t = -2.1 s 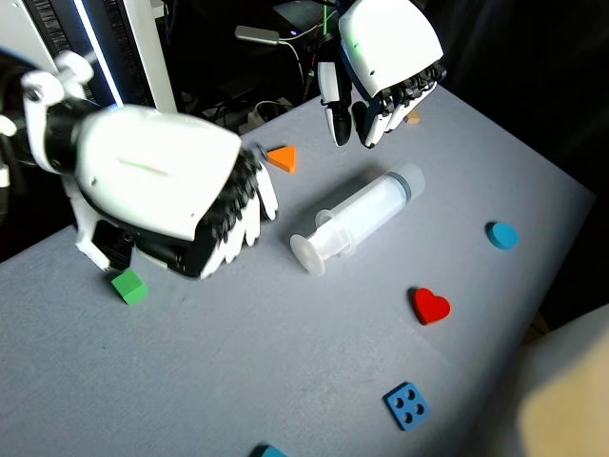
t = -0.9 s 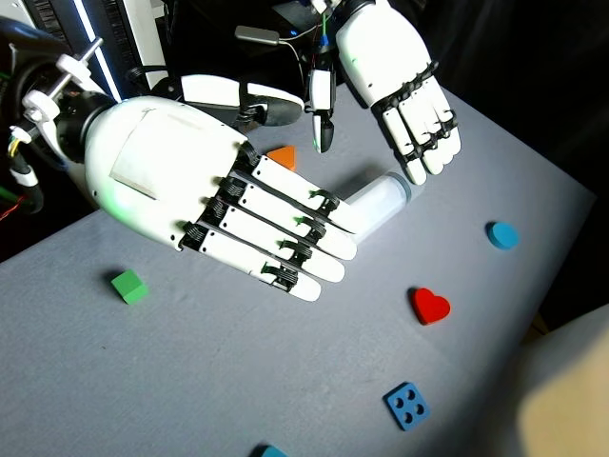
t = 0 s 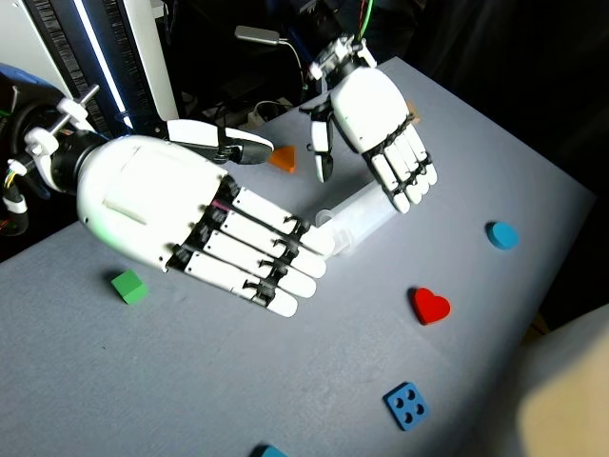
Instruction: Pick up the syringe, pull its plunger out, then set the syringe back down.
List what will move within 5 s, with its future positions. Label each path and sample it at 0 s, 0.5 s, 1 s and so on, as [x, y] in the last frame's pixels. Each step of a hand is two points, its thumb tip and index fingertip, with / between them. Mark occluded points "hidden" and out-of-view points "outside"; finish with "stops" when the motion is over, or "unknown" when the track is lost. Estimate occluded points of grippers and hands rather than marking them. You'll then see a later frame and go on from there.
translucent plastic syringe: [360, 217] [360, 217] [360, 217] [359, 213] [356, 207] [351, 198] [357, 198] [363, 196] [362, 197] [364, 195] [369, 194]
left robot hand: [272, 150]/[333, 247] [274, 149]/[336, 241] [275, 148]/[338, 241] [274, 149]/[337, 241] [274, 150]/[337, 242] [274, 145]/[336, 241] [264, 141]/[330, 240] [226, 180]/[314, 242] [251, 192]/[345, 241] [268, 188]/[358, 231] [290, 181]/[376, 234]
right robot hand: [324, 181]/[403, 211] [320, 204]/[396, 236] [319, 215]/[392, 245] [319, 212]/[384, 247] [319, 209]/[376, 247] [318, 204]/[366, 238] [316, 195]/[359, 249] [324, 186]/[367, 245] [321, 184]/[361, 244] [321, 183]/[360, 243] [326, 181]/[366, 242]

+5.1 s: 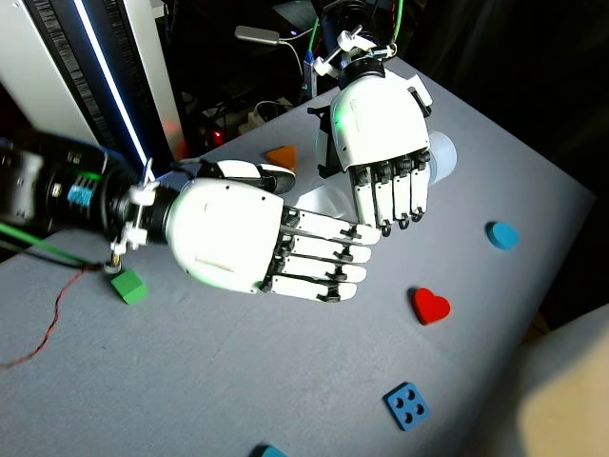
translucent plastic syringe: [370, 193] [369, 193] [373, 191] [376, 189] [376, 189] [369, 191] [355, 197] [342, 203] [334, 211] [328, 218] [326, 222]
left robot hand: [294, 180]/[380, 235] [295, 177]/[380, 225] [303, 189]/[384, 239] [310, 201]/[387, 253] [310, 201]/[376, 246] [302, 199]/[346, 240] [282, 212]/[324, 252] [262, 225]/[301, 264] [244, 243]/[282, 283] [230, 258]/[268, 301] [226, 265]/[262, 309]
right robot hand: [327, 181]/[367, 242] [326, 180]/[366, 241] [329, 180]/[372, 242] [332, 181]/[378, 243] [332, 181]/[379, 242] [329, 179]/[374, 241] [326, 180]/[372, 243] [322, 181]/[369, 245] [325, 181]/[375, 245] [329, 180]/[382, 244] [331, 179]/[385, 242]

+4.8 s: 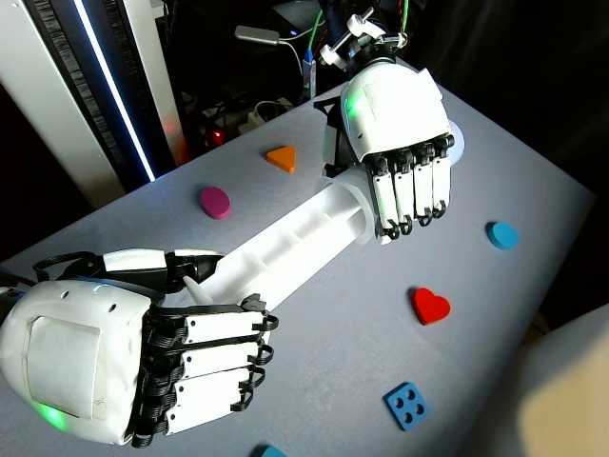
translucent plastic syringe: [326, 222] [325, 223] [323, 225] [312, 220] [311, 229] [314, 240] [317, 251] [311, 258] [309, 261] [305, 269] [304, 272]
left robot hand: [226, 264]/[264, 308] [226, 267]/[260, 310] [220, 276]/[313, 382] [184, 227]/[275, 361] [200, 236]/[281, 393] [207, 227]/[291, 362] [214, 217]/[301, 331] [216, 216]/[305, 320] [218, 219]/[304, 325] stops
right robot hand: [332, 179]/[385, 243] [331, 180]/[384, 242] [329, 179]/[382, 240] [322, 182]/[361, 239] [322, 194]/[355, 252] [322, 209]/[354, 265] [322, 223]/[353, 278] [317, 231]/[347, 284] [316, 234]/[347, 286] [313, 240]/[350, 301] [291, 251]/[344, 320]

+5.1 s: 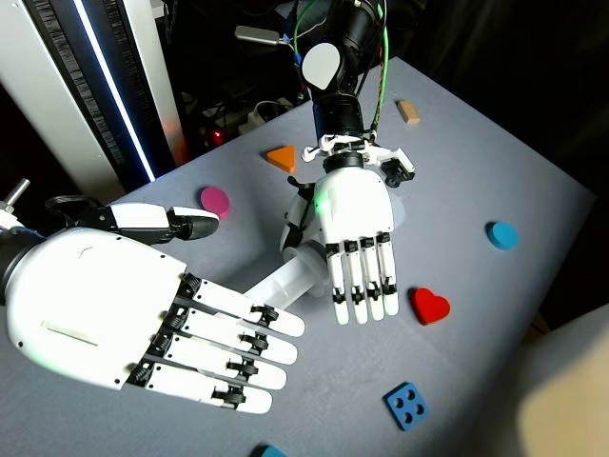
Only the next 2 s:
left robot hand: [219, 224]/[304, 328] [219, 225]/[305, 329] [220, 222]/[307, 326] [222, 226]/[290, 319] [223, 237]/[263, 317]
right robot hand: [285, 253]/[343, 324] [293, 238]/[357, 309] [301, 224]/[395, 284] [318, 218]/[408, 254] [333, 217]/[389, 239]

